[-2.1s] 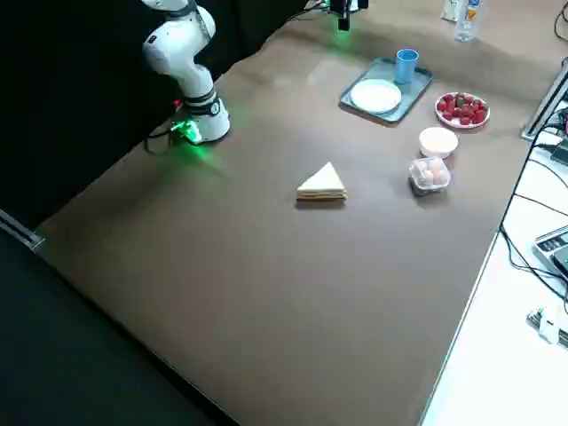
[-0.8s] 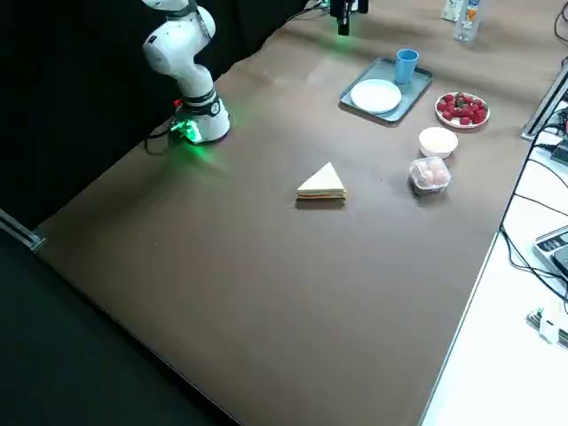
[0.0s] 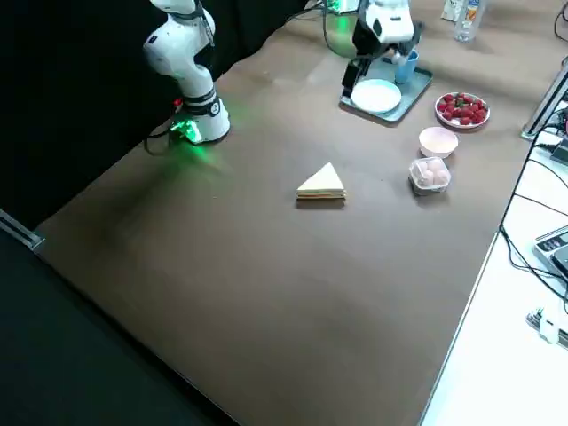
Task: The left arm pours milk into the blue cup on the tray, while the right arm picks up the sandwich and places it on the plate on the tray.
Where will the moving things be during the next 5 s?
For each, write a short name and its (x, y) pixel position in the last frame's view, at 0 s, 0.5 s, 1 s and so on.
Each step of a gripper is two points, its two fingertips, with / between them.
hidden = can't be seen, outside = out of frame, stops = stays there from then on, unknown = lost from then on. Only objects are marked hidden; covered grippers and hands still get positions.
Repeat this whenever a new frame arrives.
triangular sandwich: (323, 184) (323, 184) (323, 184) (323, 184) (323, 184) (326, 182) (328, 181) (338, 163) (358, 128) (378, 92) (384, 83)
robot's left gripper: outside outside outside outside outside outside outside outside/(469, 1) (452, 0)/(469, 5) (451, 4)/(466, 8) (455, 3)/(464, 5)
robot's right gripper: (348, 93)/(362, 73) (346, 144)/(357, 120) (336, 176)/(343, 148) (332, 192)/(334, 163) (324, 199)/(326, 171) (320, 197)/(322, 173) (321, 189)/(321, 181) (351, 150)/(352, 143) (366, 106)/(368, 100) (379, 80)/(381, 75) (386, 84)/(389, 79)

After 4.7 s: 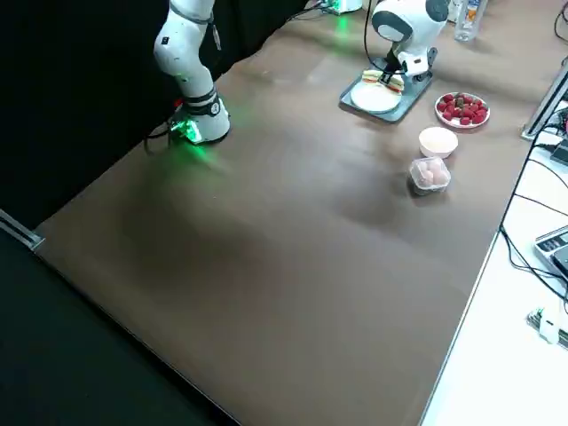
triangular sandwich: (384, 80) (383, 85) (382, 91) stops
milk carton: (453, 7) hidden hidden hidden hidden hidden (431, 12) (425, 20) (422, 26) (423, 28) (432, 22)
robot's left gripper: (452, 5)/(463, 8) outside outside outside outside outside (427, 13)/(438, 16) (422, 24)/(433, 27) (418, 28)/(429, 31) (421, 29)/(432, 32) (424, 28)/(436, 30)
robot's right gripper: (382, 80)/(385, 75) (385, 85)/(387, 80) (383, 86)/(385, 83) (386, 90)/(396, 75) (401, 81)/(416, 59) (383, 75)/(402, 51) (360, 26)/(374, 9) (326, 31)/(347, 12) stops

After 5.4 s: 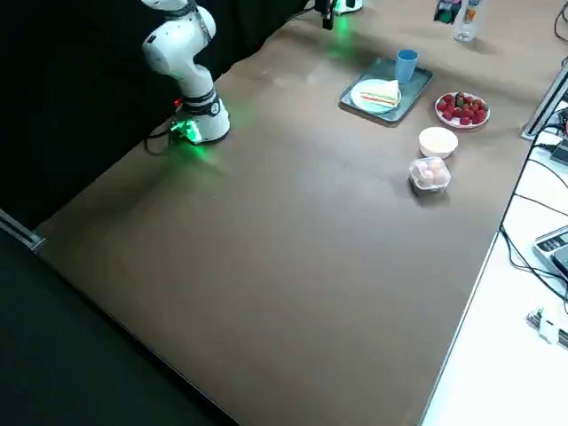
milk carton: (448, 7) hidden hidden hidden hidden hidden (460, 7) stops
robot's left gripper: (438, 10)/(450, 12) outside outside outside outside outside/(466, 2) (456, 2)/(467, 5) (454, 3)/(469, 7) outside/(478, 2) outside outside

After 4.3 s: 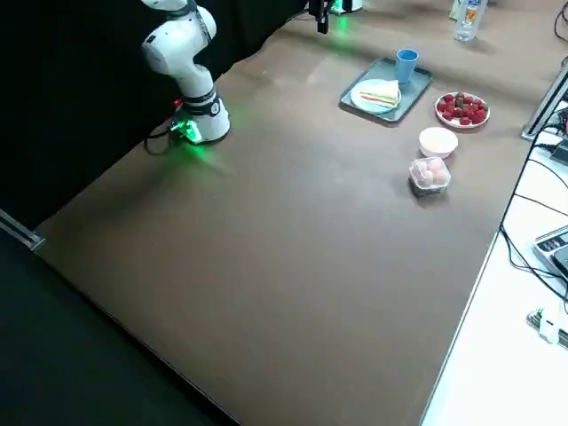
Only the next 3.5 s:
robot's right gripper: (323, 33)/(344, 14) (323, 33)/(344, 14) (323, 33)/(344, 14) (340, 36)/(355, 17) (321, 45)/(343, 26) (320, 40)/(343, 21) stops

